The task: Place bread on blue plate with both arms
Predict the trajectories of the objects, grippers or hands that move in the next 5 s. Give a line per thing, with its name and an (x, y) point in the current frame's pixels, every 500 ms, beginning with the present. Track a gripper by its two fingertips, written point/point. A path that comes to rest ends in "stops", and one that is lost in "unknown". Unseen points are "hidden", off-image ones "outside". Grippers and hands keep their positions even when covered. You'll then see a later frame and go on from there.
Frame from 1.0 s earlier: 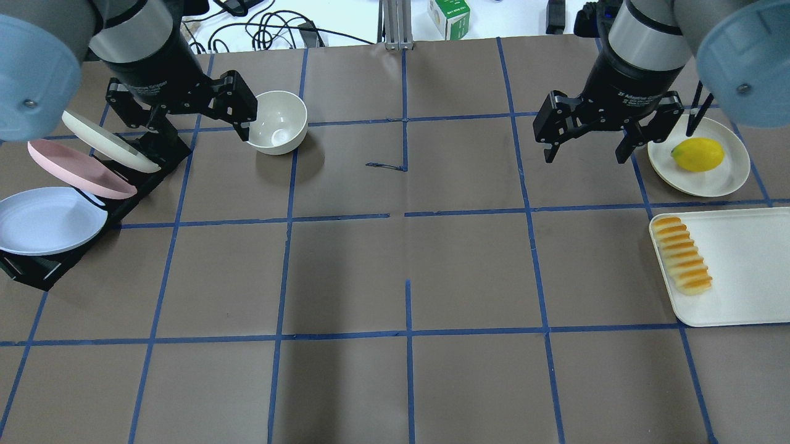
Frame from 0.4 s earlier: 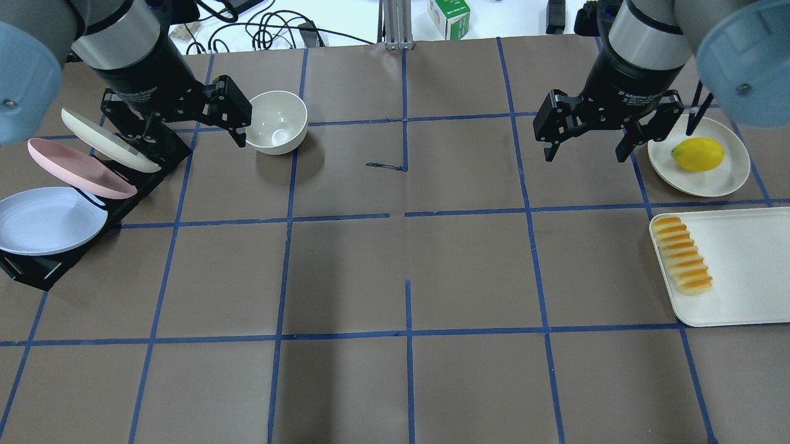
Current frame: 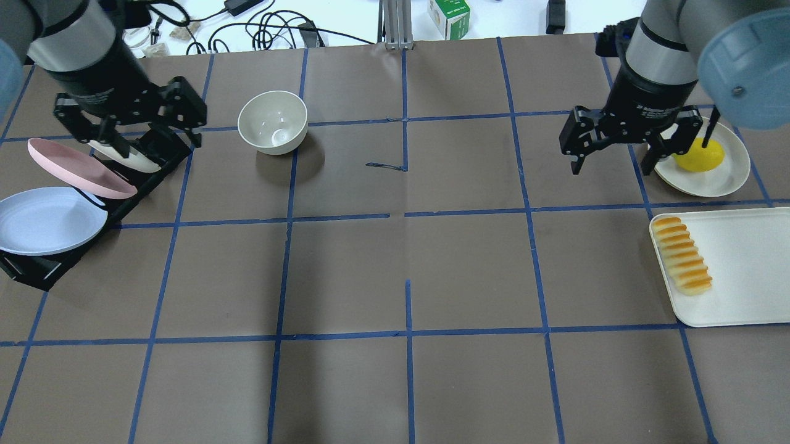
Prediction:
blue plate: (48, 221) (48, 221) (48, 221) (48, 221) (39, 231) (29, 242) (34, 260) (123, 259) (246, 237) (369, 210) (392, 207)
ridged golden bread: (683, 254) (683, 254) (683, 254) (683, 254) (685, 254) (687, 253) (704, 233) (690, 186) (626, 166) (542, 169) (470, 185)
robot's left gripper: (130, 155)/(195, 144) outside/(61, 162) outside/(1, 197) outside/(15, 223) outside/(5, 241) outside outside (60, 254)/(60, 254) (223, 234)/(223, 234) (333, 210)/(333, 210) (352, 210)/(352, 210)
robot's right gripper: (576, 171)/(640, 172) (654, 192)/(713, 188) (676, 223)/(727, 217) (666, 244)/(712, 241) (662, 250)/(703, 248) (671, 253)/(688, 253) (694, 234)/(699, 234) (705, 175)/(711, 176) (616, 154)/(621, 155) (537, 159)/(543, 160) (470, 171)/(475, 172)

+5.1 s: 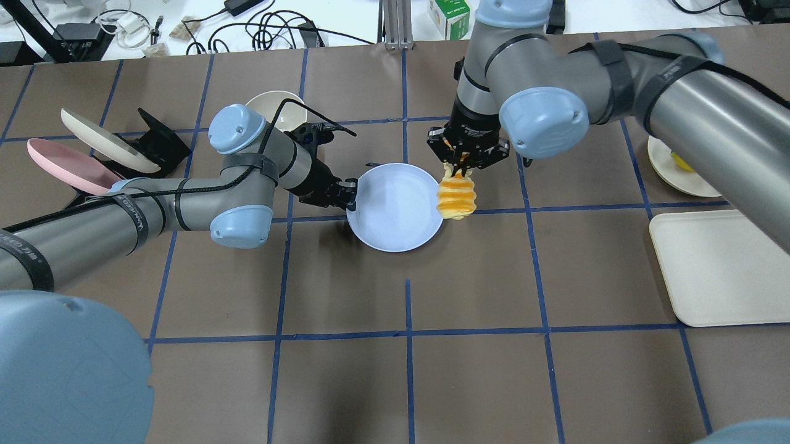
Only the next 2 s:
ridged golden bread: (456, 189) (417, 203) (396, 205) stops
robot's left gripper: (353, 207)/(353, 207) (303, 168)/(334, 163) (229, 156)/(279, 150) (194, 162)/(256, 152) (191, 174)/(254, 166)
robot's right gripper: (456, 175)/(461, 176) (414, 194)/(419, 195) (393, 198)/(398, 199) (373, 200)/(410, 206) (429, 164)/(479, 168)

